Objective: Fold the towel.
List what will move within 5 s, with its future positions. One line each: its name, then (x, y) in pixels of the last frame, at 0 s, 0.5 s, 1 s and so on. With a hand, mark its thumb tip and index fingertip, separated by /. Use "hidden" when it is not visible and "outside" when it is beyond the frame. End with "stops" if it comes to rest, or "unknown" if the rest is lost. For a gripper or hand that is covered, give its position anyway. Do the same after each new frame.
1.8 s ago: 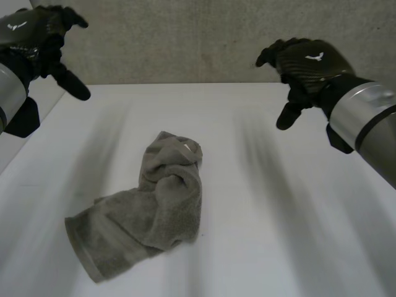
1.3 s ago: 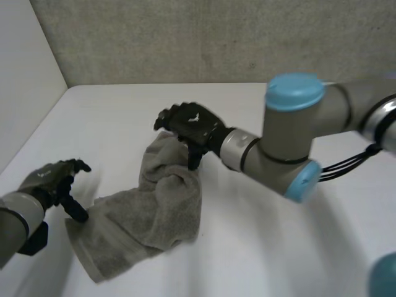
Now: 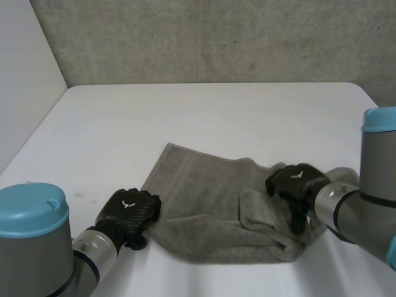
grey towel: (235, 207) (223, 209) (222, 209) (222, 209) (223, 202) (229, 173) (173, 77) (220, 153) (223, 154) (218, 140) (214, 126)
left robot hand: (146, 234)/(157, 215) (132, 213)/(147, 178) (121, 222)/(128, 208) (120, 222)/(129, 208) (119, 197)/(126, 184) (104, 124)/(111, 110) (67, 69)/(72, 57) (104, 184)/(110, 172) (104, 178)/(111, 165) (81, 147)/(89, 131) (58, 115)/(66, 97)
right robot hand: (298, 231)/(271, 193) (291, 205)/(271, 162) (291, 212)/(270, 171) (291, 209)/(269, 170) (289, 190)/(269, 158) (293, 139)/(285, 127) (304, 82)/(296, 71) (318, 167)/(307, 153) (320, 154)/(310, 119) (341, 126)/(331, 99) (362, 98)/(352, 78)

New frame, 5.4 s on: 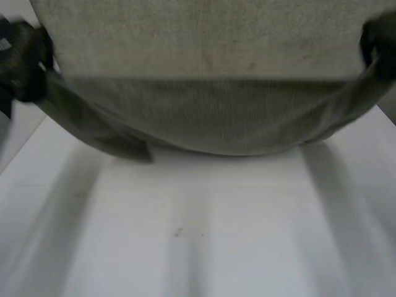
grey towel: (210, 114) (212, 79) (213, 43) (202, 111) (209, 133) (212, 144) (208, 168) (208, 118) (206, 83) (202, 142) (202, 130)
left robot hand: (40, 90)/(48, 69) outside outside (96, 114)/(102, 105) (96, 151)/(102, 142) (78, 166)/(85, 157) (63, 172)/(72, 161) (72, 95)/(78, 86) (64, 76)/(71, 67) (79, 165)/(85, 154) (50, 135)/(55, 123)
right robot hand: (379, 75)/(368, 62) outside outside (309, 119)/(301, 108) (310, 162)/(302, 153) (342, 178)/(332, 170) (353, 173)/(342, 166) (340, 96)/(332, 86) (340, 84)/(332, 73) (313, 178)/(303, 169) (333, 146)/(327, 134)

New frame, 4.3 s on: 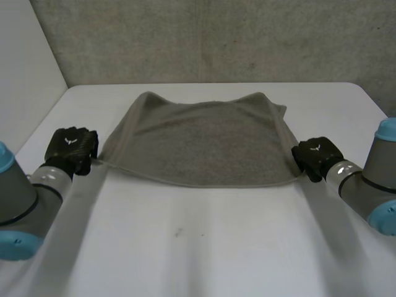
grey towel: (203, 142) (201, 141) (203, 114) (208, 121) (215, 138) (199, 81) (204, 139) (207, 173) (208, 170) (208, 168) (209, 167)
left robot hand: (88, 167)/(95, 158) (64, 161)/(71, 149) (28, 96)/(31, 83) (18, 70)/(21, 57) (74, 93)/(82, 84) (51, 75)/(59, 63) (43, 139)/(52, 125) (46, 173)/(55, 151) (67, 163)/(74, 122) (89, 153)/(94, 94) (94, 161)/(99, 98)
right robot hand: (311, 177)/(301, 169) (316, 180)/(308, 168) (360, 95)/(356, 82) (384, 58)/(378, 44) (342, 79)/(332, 66) (345, 76)/(335, 63) (358, 140)/(343, 126) (362, 179)/(343, 160) (350, 180)/(331, 151) (339, 181)/(319, 142) (333, 189)/(320, 168)

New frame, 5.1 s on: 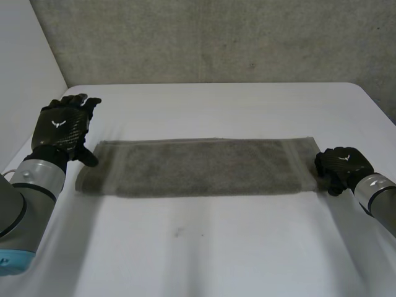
grey towel: (209, 167) (288, 179) (244, 179) (230, 182) (225, 183) (212, 184) (209, 189) (209, 189) (200, 191) (200, 190) (205, 181)
left robot hand: (95, 163)/(100, 100) (94, 165)/(98, 102) (92, 164)/(96, 100) (111, 163)/(119, 99) (165, 171)/(180, 109) (150, 178)/(157, 114) (138, 152)/(142, 84) (187, 206)/(192, 150) (159, 202)/(163, 140) (87, 112)/(86, 25) (97, 105)/(98, 13)
right robot hand: (332, 191)/(321, 175) outside (195, 192)/(183, 176) (212, 199)/(186, 158) (258, 200)/(237, 162) (197, 189)/(176, 165) (222, 199)/(192, 155) (254, 187)/(235, 142) (246, 178)/(227, 131) (316, 86)/(312, 12) (307, 119)/(295, 55)
human hand: outside outside outside outside outside outside outside outside outside (370, 168)/(368, 158) (234, 118)/(227, 114)

